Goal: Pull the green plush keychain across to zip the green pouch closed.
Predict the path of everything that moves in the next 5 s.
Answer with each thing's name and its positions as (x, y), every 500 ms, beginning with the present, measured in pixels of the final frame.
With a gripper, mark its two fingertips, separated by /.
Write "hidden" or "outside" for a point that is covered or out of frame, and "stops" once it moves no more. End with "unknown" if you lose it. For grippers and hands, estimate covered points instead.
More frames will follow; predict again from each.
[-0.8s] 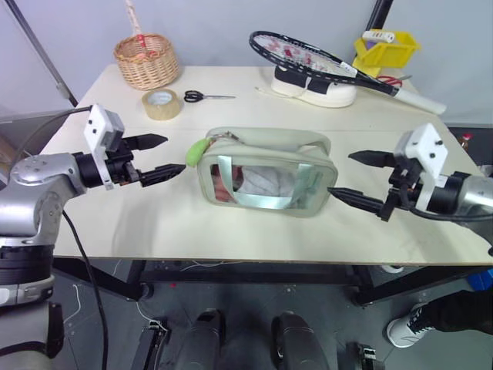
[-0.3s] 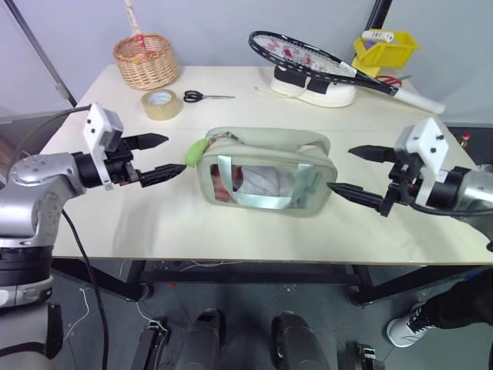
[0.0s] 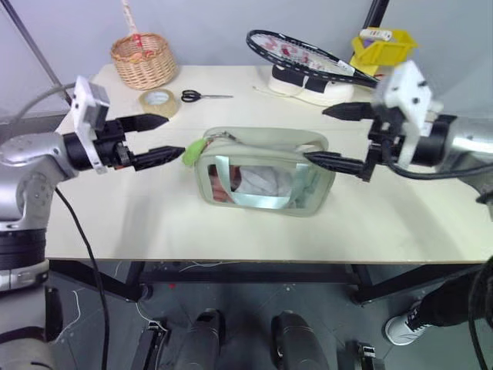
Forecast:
green plush keychain: (195, 151) (196, 151) (197, 163) (196, 164) (194, 163) (195, 160) (196, 156) (207, 150) (227, 145) (236, 143) (238, 146)
left gripper: (169, 119)/(186, 150) (173, 126)/(186, 156) (174, 127)/(188, 158) (178, 131)/(191, 162) (181, 131)/(193, 162) (184, 139)/(194, 172) (190, 152)/(195, 169) (195, 146)/(201, 160) (198, 129)/(209, 156) (197, 142)/(207, 168) (203, 154)/(209, 166)
right gripper: (322, 113)/(303, 155) (263, 146)/(255, 170) (256, 159)/(260, 177) (257, 159)/(259, 179) (292, 159)/(290, 180) (318, 160)/(313, 175) (320, 160)/(314, 171) (319, 160)/(312, 170) (317, 160)/(310, 170) (308, 151)/(300, 168) (286, 129)/(277, 163)

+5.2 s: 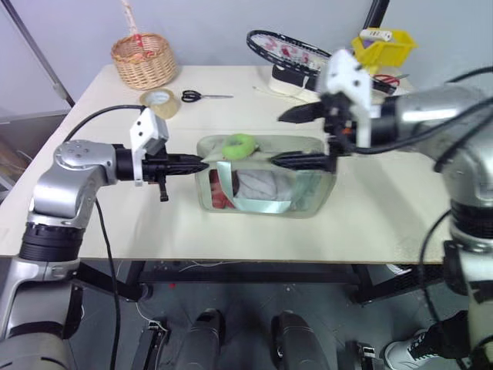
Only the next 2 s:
green plush keychain: (239, 146) (257, 142) (328, 141) (352, 189) (344, 203)
right gripper: (277, 119)/(268, 160) (251, 137)/(247, 150) (329, 138)/(328, 143) (349, 183)/(348, 189) (339, 198)/(337, 204)

